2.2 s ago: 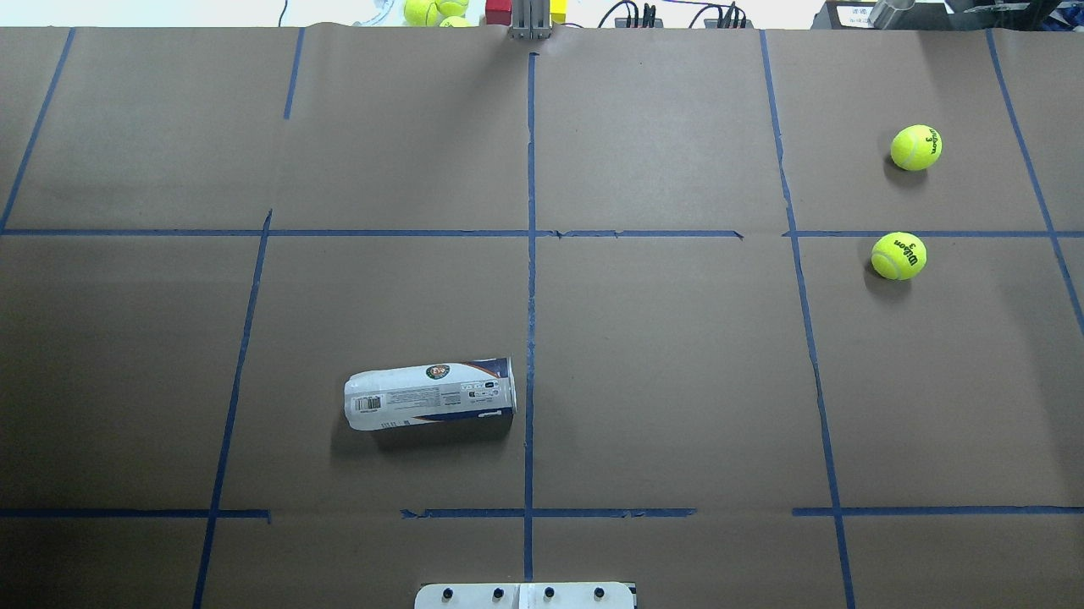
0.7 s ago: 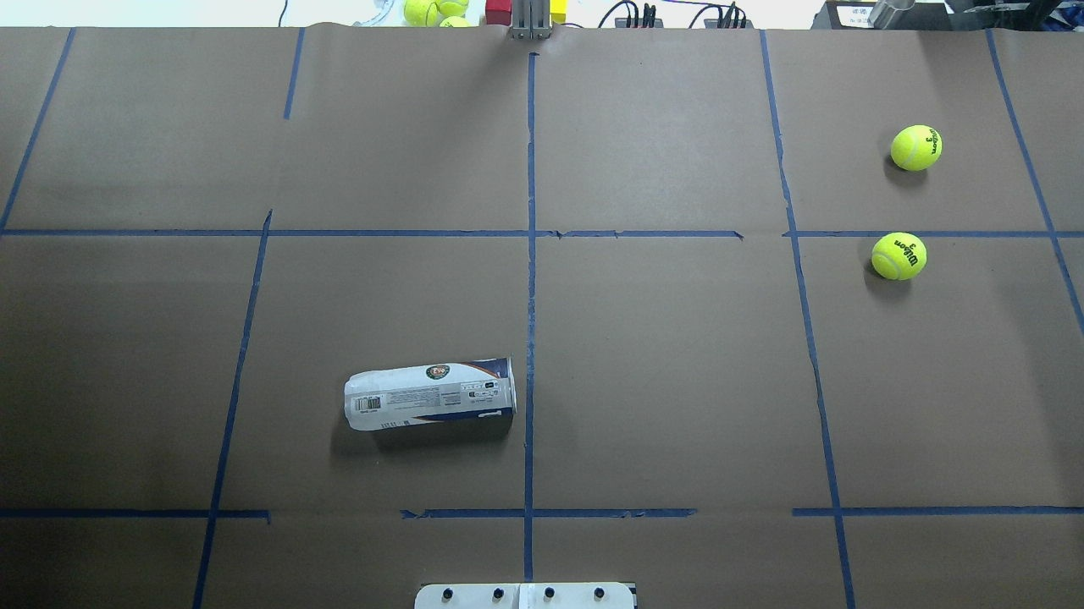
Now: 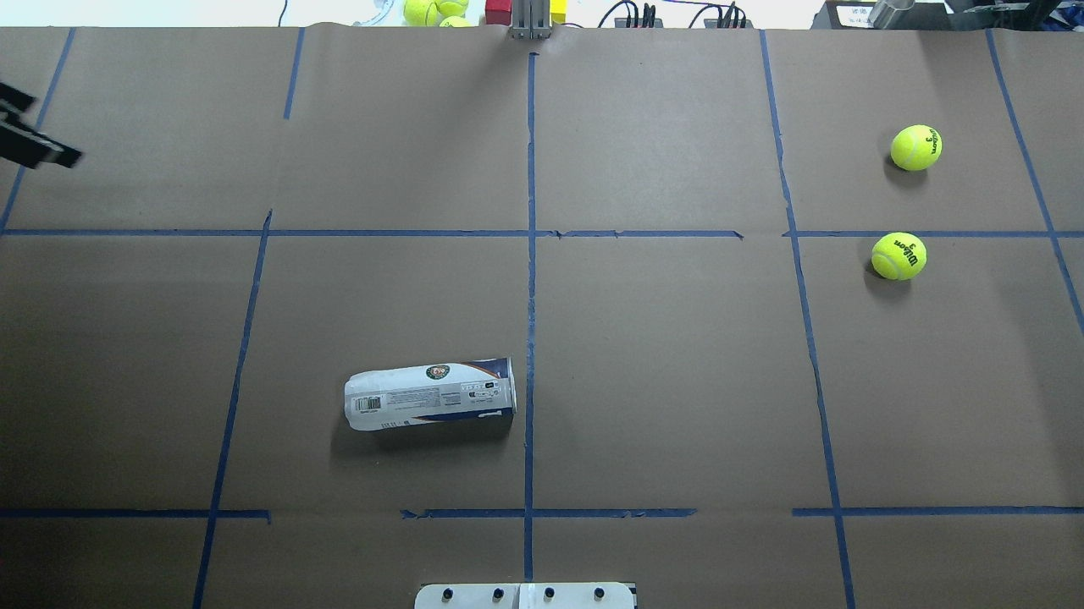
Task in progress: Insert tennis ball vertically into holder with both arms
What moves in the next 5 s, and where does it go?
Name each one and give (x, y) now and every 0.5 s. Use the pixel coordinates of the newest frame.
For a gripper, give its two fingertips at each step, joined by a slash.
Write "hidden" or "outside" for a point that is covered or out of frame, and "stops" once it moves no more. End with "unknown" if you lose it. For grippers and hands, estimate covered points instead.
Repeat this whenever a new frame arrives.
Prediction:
robot's left gripper: (138, 117)/(172, 171) (322, 179)/(351, 241) (418, 254)/(443, 322) (456, 302)/(472, 371) (462, 334)/(473, 402) (467, 347)/(478, 414) (479, 352)/(489, 416) (479, 357)/(489, 419) (476, 363)/(485, 418) (476, 366)/(483, 415) (482, 364)/(489, 410)

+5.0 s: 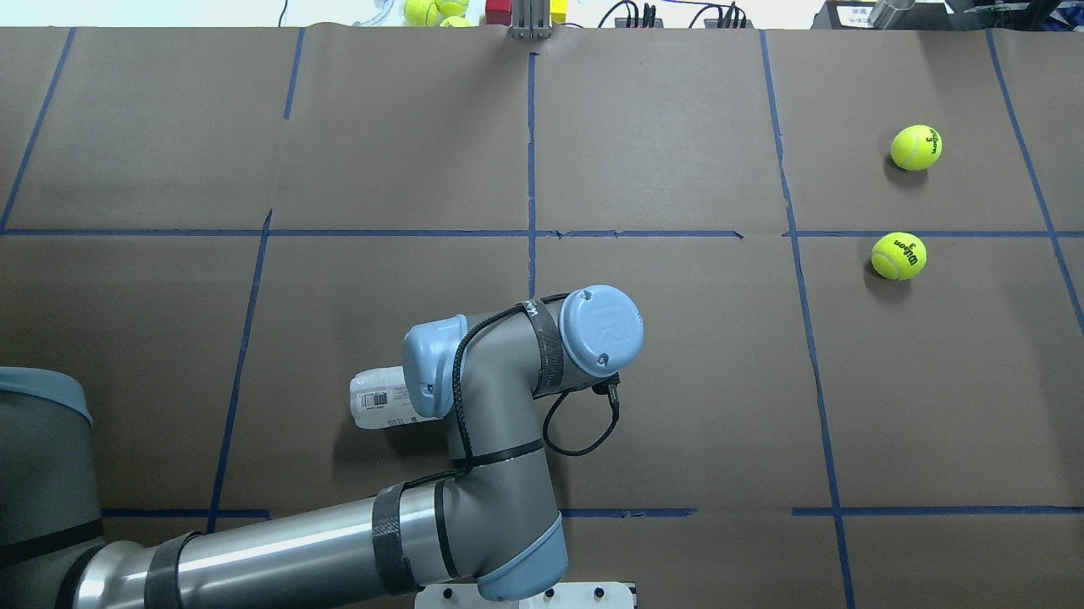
tennis ball can: (437, 391) (465, 359) (493, 327) (555, 297) (588, 278) (564, 270) (550, 265) (541, 263) (532, 260) stops
robot's left gripper: (483, 364)/(490, 410) (510, 330)/(519, 382) (561, 270)/(573, 328) (615, 240)/(631, 300) (615, 227)/(636, 290) (589, 221)/(611, 280) (561, 210)/(584, 264) (545, 214)/(568, 264) (538, 215)/(564, 263) (535, 218)/(561, 266) (529, 218)/(556, 269)

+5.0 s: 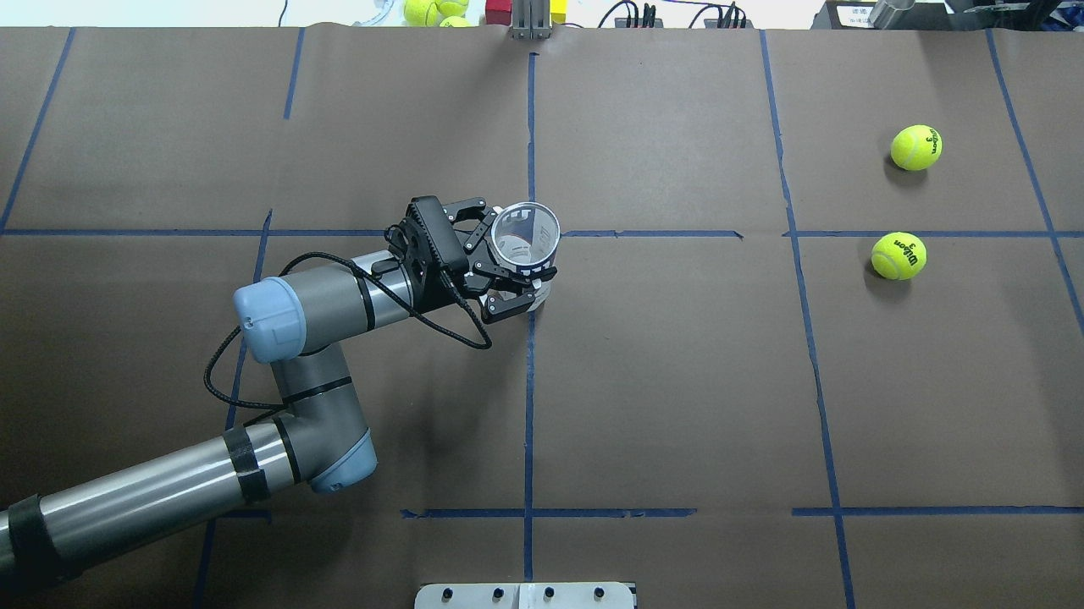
yellow tennis ball: (898, 255) (898, 255) (898, 255) (898, 255) (898, 255) (896, 256) (881, 250) (844, 226) (789, 210) (687, 211) (615, 208)
robot's right gripper: outside outside (1082, 236)/outside (948, 230)/(1001, 213) (883, 249)/(936, 231) (869, 266)/(922, 246) (862, 265)/(899, 250) (835, 241)/(872, 227) (767, 210)/(810, 204) (662, 202)/(715, 204) (559, 199)/(616, 206)

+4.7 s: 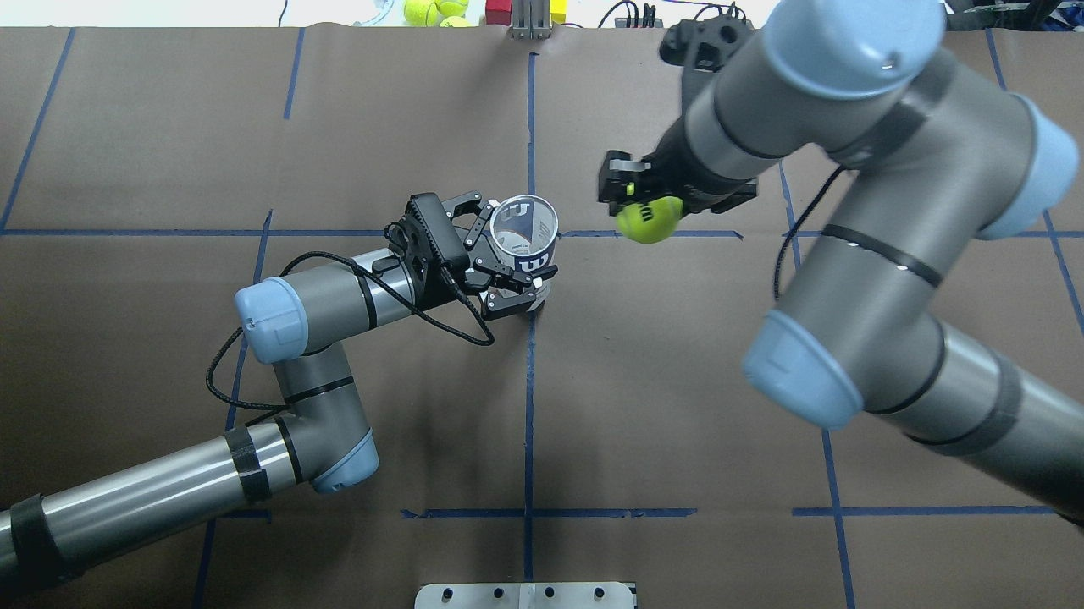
yellow tennis ball: (649, 211) (594, 206) (539, 200) (520, 217) hidden hidden hidden hidden hidden hidden hidden
robot's right gripper: (619, 206)/(673, 211) (530, 190)/(587, 198) (495, 189)/(552, 198) (484, 194)/(557, 204) (482, 198)/(558, 207) (515, 191)/(594, 191) (652, 162)/(724, 148) (773, 139)/(835, 117) (853, 131)/(905, 104) (897, 150)/(942, 121) (904, 163)/(949, 131)

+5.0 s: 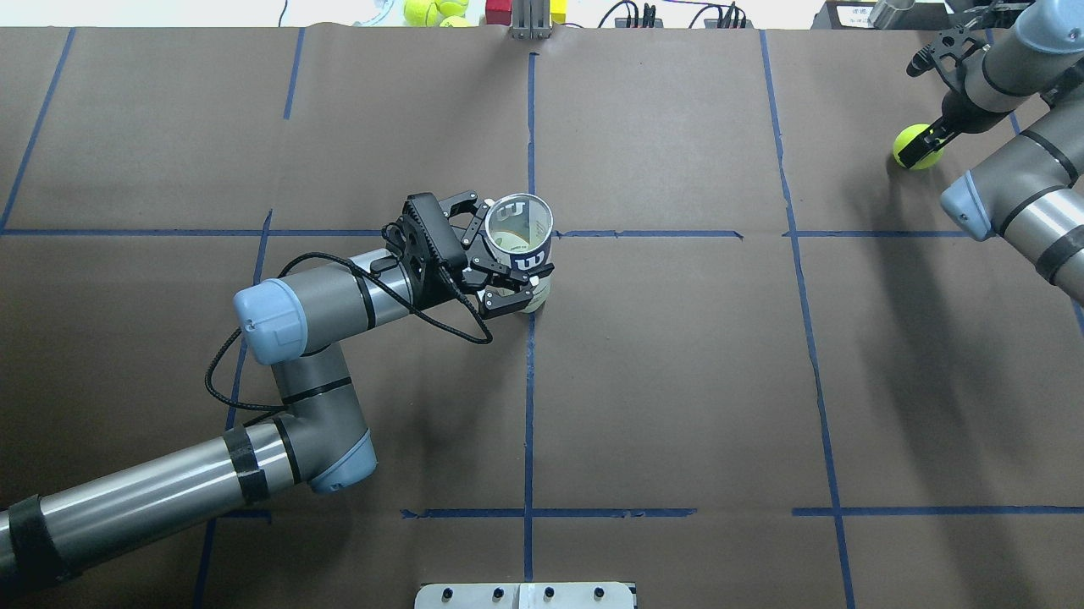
yellow tennis ball: (918, 147) (918, 147) (905, 127) (861, 100) (776, 115) (663, 145) (583, 178) (524, 212) (522, 242) (522, 254) (522, 254)
robot's right gripper: (904, 163)/(949, 132) (899, 168)/(939, 139) (889, 149)/(921, 127) (838, 118)/(877, 104) (747, 128)/(793, 126) (628, 153)/(679, 162) (525, 179)/(580, 194) (492, 211)/(550, 225) (475, 211)/(556, 230) (484, 210)/(565, 224) (568, 171)/(647, 174)

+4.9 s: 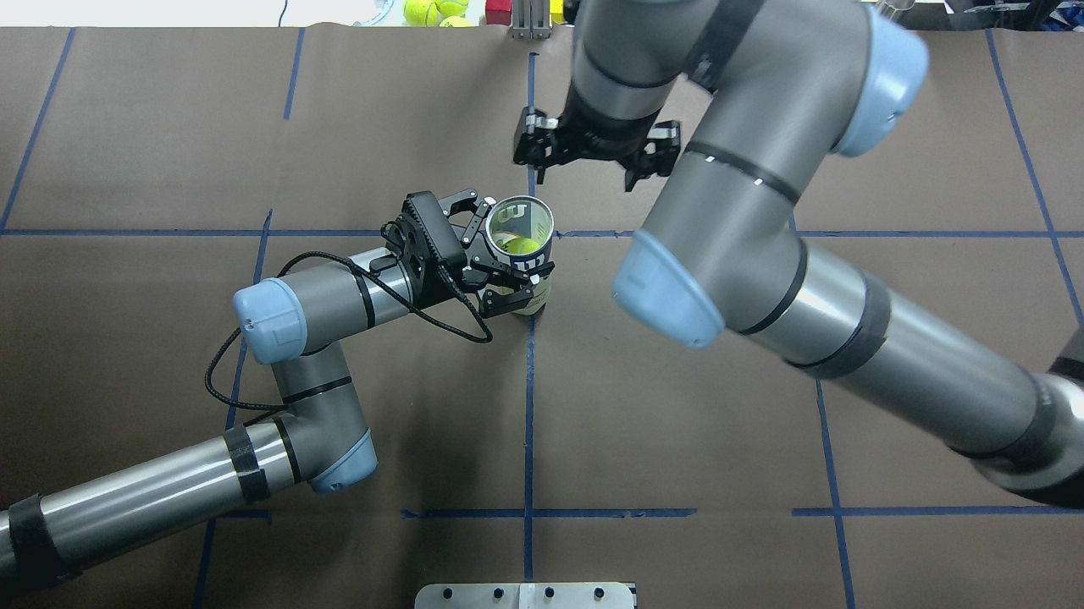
robot's left gripper: (520, 207)/(553, 264) (517, 183)/(553, 239) (510, 139)/(550, 196) (458, 93)/(502, 145) (341, 75)/(384, 122) (185, 18)/(224, 78) outside/(90, 64) outside outside outside outside
robot's right gripper: (540, 182)/(620, 188) (636, 172)/(709, 167) (708, 178)/(776, 165) (809, 163)/(873, 142) (913, 160)/(975, 133) (1006, 172)/(1064, 141) outside outside outside outside outside

